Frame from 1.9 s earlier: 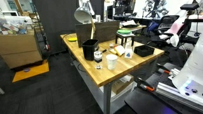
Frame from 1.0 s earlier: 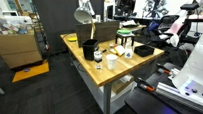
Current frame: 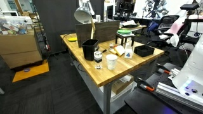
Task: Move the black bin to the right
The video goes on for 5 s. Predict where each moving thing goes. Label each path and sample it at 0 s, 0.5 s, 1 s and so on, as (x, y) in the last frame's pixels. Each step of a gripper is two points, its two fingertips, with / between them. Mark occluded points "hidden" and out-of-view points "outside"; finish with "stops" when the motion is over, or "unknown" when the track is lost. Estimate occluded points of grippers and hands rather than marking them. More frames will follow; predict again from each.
gripper: (127, 19)/(119, 19) (116, 23)/(108, 24) (112, 24)/(104, 24) (112, 25)/(104, 25) (105, 30)/(96, 30) (105, 30)/(96, 30) (103, 35)/(94, 35) (100, 39)/(91, 38) (100, 41)/(92, 40) (102, 44)/(94, 44) (100, 44)/(94, 44)

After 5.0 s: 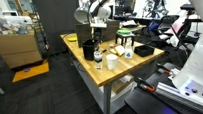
black bin: (90, 50) (89, 49) (89, 46) (96, 45) (103, 44) (108, 44) (107, 44) (105, 44) (105, 44) (104, 45) (103, 47)
gripper: (100, 44)/(94, 44) (97, 43)/(96, 43) (97, 40)/(96, 40) (105, 38)/(105, 38) (112, 36)/(111, 37) (112, 37)/(111, 37) (112, 36)/(111, 37) (108, 36)/(107, 36) (108, 36)/(107, 36) (105, 37)/(104, 37) (103, 40)/(102, 41)

